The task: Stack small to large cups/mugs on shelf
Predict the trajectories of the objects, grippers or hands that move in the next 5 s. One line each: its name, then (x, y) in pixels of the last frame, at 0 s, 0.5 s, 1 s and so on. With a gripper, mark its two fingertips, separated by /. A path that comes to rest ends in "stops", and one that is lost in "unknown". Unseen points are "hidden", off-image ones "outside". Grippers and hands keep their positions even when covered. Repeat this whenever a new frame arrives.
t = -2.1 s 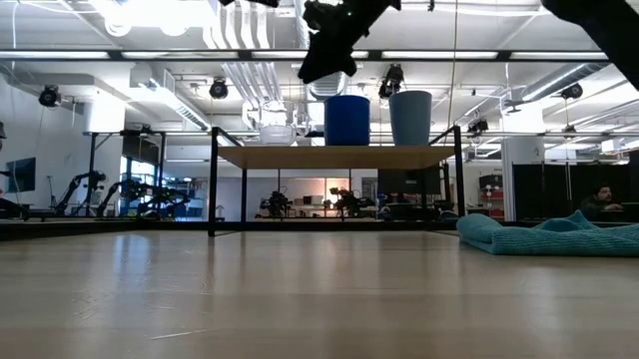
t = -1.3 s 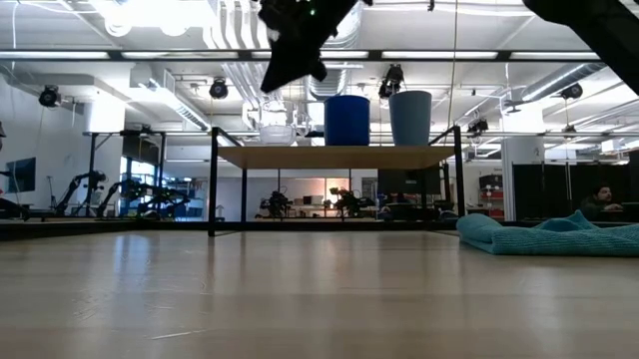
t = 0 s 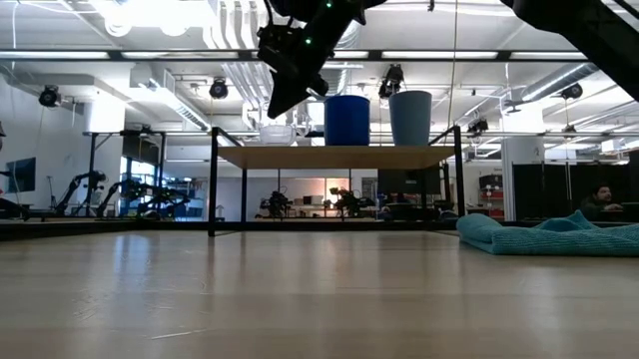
robot's left gripper: outside (242, 2)/(247, 2) (216, 4)/(223, 7) outside outside (244, 24)/(247, 24) (240, 19)/(242, 19) outside outside (136, 2)/outside (159, 35)/(161, 32)
robot's right gripper: (271, 118)/(271, 118) (273, 119)/(273, 119) (269, 115)/(269, 115) (253, 87)/(253, 87) (245, 53)/(245, 53) (256, 25)/(256, 25) (258, 15)/(261, 18) outside outside outside outside

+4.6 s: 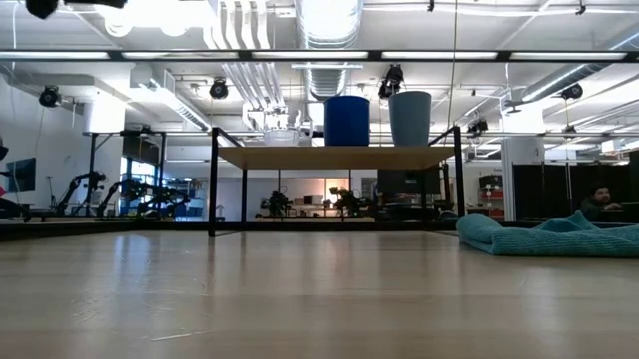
robot's left gripper: (140, 8)/(143, 5) (159, 39)/(161, 36) (153, 61)/(154, 57) (177, 92)/(177, 87) (179, 111)/(180, 108) (179, 130)/(182, 127) (181, 125)/(183, 122) (176, 102)/(177, 98) (168, 81)/(169, 77) (173, 93)/(174, 89) (172, 90)/(173, 87)
robot's right gripper: outside outside outside (512, 30)/(508, 37) (494, 65)/(491, 71) (491, 75)/(489, 81) stops

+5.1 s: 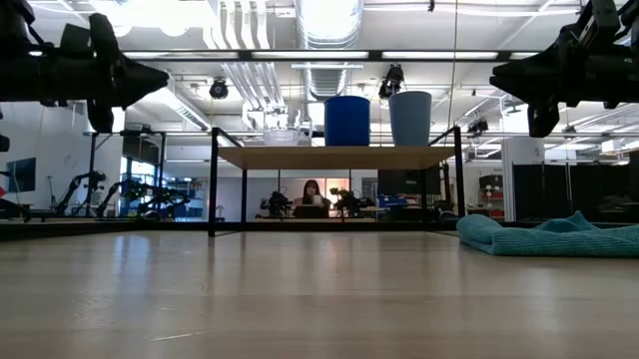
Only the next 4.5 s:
robot's left gripper: (170, 88)/(172, 85) (171, 118)/(172, 116) (171, 114)/(170, 112) stops

